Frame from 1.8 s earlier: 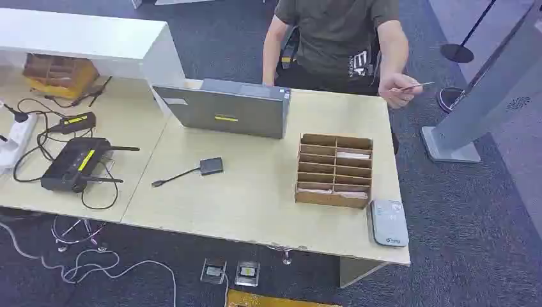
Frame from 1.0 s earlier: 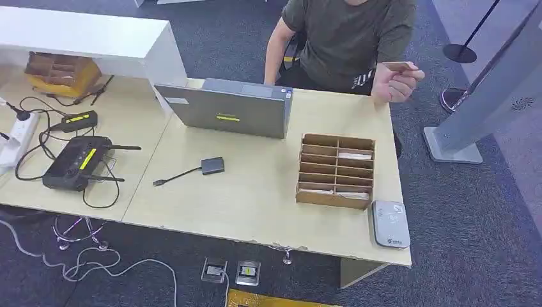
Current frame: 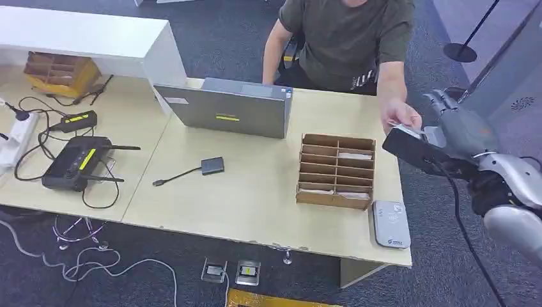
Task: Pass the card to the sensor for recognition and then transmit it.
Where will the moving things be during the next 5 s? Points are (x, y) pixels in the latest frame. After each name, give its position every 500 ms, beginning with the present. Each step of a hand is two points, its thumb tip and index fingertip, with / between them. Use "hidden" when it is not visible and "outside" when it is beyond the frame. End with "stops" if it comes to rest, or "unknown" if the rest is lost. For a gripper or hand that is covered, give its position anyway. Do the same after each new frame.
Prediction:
tan printed card: (402, 128) hidden hidden (418, 169) (438, 161) (455, 190) (453, 195) (437, 197) (421, 200) (405, 202) (400, 212)
robot hand: (415, 136)/(424, 94) (417, 162)/(423, 128) (438, 178)/(451, 148) (455, 189)/(473, 164) (455, 185)/(461, 153) (453, 194)/(464, 139) (451, 199)/(459, 145) (436, 203)/(443, 159) (421, 206)/(426, 174) (407, 209)/(410, 188) (402, 219)/(402, 201)
human hand: (412, 126)/(418, 130) (417, 158)/(425, 161) (422, 162)/(430, 165) (419, 163)/(427, 165) (438, 155)/(445, 159) (450, 182)/(458, 185) (451, 187)/(460, 191) (423, 160)/(429, 165) (395, 133)/(397, 140) (367, 107)/(366, 114) (351, 103)/(348, 111)

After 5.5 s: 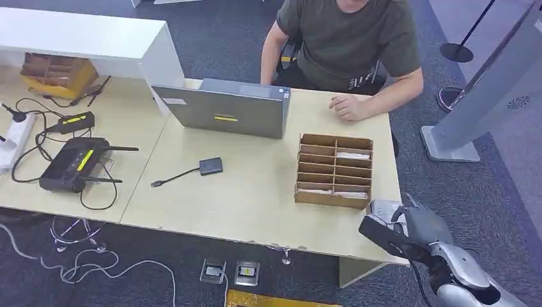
tan printed card: (395, 223) (398, 223) (400, 224) (403, 225) (406, 225) (410, 222) (409, 222) (408, 223) (426, 191) (458, 146) (479, 117)
robot hand: (398, 229)/(395, 215) (401, 230)/(400, 216) (404, 230)/(405, 217) (407, 231)/(408, 218) (410, 231)/(410, 218) (413, 228)/(413, 215) (412, 228)/(412, 215) (411, 229)/(411, 217) (430, 198)/(426, 184) (460, 155)/(451, 139) (478, 127)/(468, 110)
human hand: (335, 99)/(329, 107) (335, 100)/(329, 108) (335, 101)/(329, 109) (335, 101)/(329, 110) (334, 102)/(328, 110) (333, 103)/(328, 111) (333, 103)/(327, 112) (333, 103)/(327, 112) (333, 103)/(328, 112) (338, 104)/(334, 114) (410, 100)/(406, 111)

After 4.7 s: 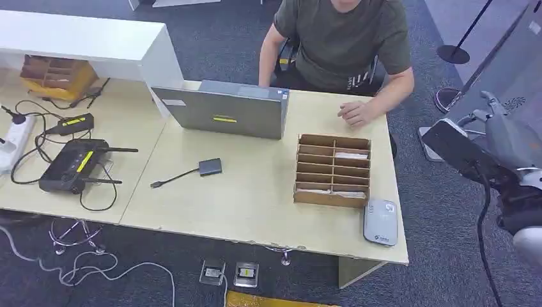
tan printed card: (471, 131) (484, 107) (427, 97) (370, 87) (390, 22) (340, 100) (337, 116) (337, 119) (338, 118) (337, 114) hidden
robot hand: (472, 141)/(461, 124) (483, 118)/(473, 101) (434, 121)/(429, 93) (385, 124)/(386, 85) (359, 144)/(364, 92) (361, 170)/(369, 119) (363, 199)/(372, 146) (361, 213)/(373, 160) (357, 213)/(371, 161) (354, 210)/(368, 161) (349, 209)/(364, 160)
human hand: (341, 105)/(338, 114) (456, 96)/(451, 109) (415, 89)/(413, 99) (374, 81)/(374, 89) (385, 31)/(396, 33) (337, 77)/(341, 82) (329, 43)/(337, 48) (319, 32)/(327, 43) (322, 89)/(329, 102) (326, 107)/(330, 117) (326, 107)/(333, 118)

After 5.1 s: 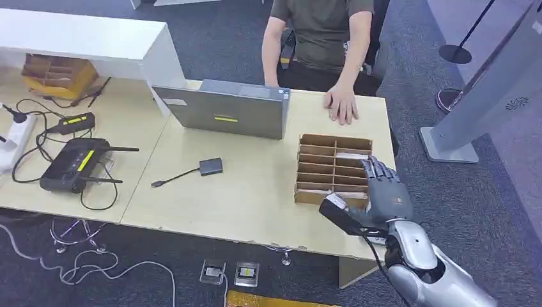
thin pale card: (351, 195) (351, 195) (351, 195) (351, 195) (351, 195) (351, 195) (348, 196) (345, 196) (354, 158) (366, 100) (364, 78)
robot hand: (348, 209)/(362, 160) (347, 209)/(362, 164) (350, 210)/(363, 165) (345, 213)/(357, 169) (345, 212)/(354, 171) (345, 210)/(353, 172) (349, 203)/(353, 183) (348, 202)/(349, 188) (360, 159)/(361, 144) (376, 96)/(379, 77) (371, 78)/(371, 59)
human hand: (325, 106)/(334, 119) (322, 92)/(332, 107) (327, 91)/(334, 98) (327, 91)/(334, 99) (327, 91)/(334, 99) (328, 91)/(334, 98) (328, 91)/(334, 98) (328, 91)/(334, 98) (334, 85)/(338, 95) (343, 72)/(347, 87) (348, 57)/(355, 79)

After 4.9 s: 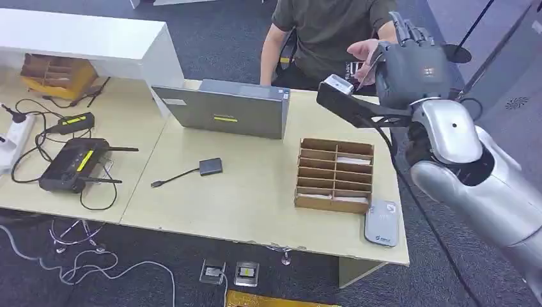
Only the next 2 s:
thin pale card: (368, 75) (347, 90) (341, 92) (335, 93) (331, 94)
robot hand: (375, 74)/(376, 56) (352, 93)/(352, 70) (392, 111)/(402, 76) (431, 128)/(452, 81) (455, 138)/(482, 85)
human hand: (349, 50)/(358, 75) (345, 84)/(343, 98) (342, 87)/(340, 98) (339, 89)/(338, 98) (337, 91)/(336, 98)

